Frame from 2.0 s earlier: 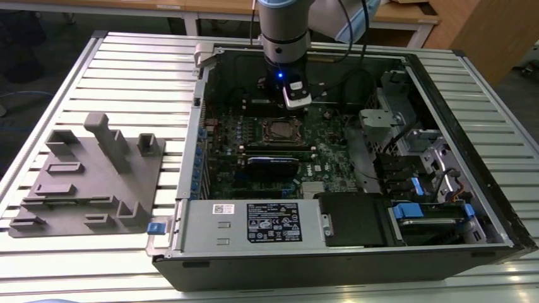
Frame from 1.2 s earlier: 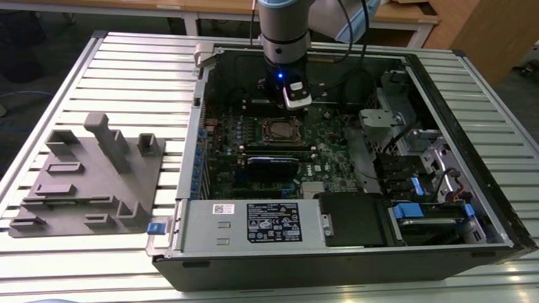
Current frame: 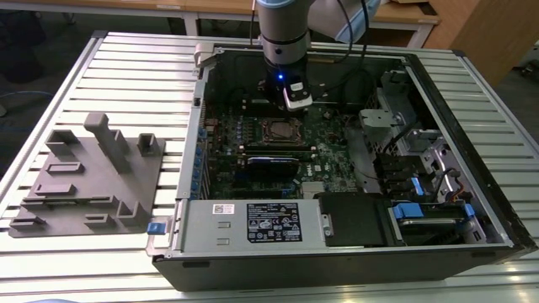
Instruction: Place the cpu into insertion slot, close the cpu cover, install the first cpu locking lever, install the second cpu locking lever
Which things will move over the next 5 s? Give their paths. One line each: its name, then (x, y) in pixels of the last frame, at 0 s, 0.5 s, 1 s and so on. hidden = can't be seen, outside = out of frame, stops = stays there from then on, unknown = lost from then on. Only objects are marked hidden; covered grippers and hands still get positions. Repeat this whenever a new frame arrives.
metal cpu locking lever: (291, 128) (288, 128) (281, 130) stops

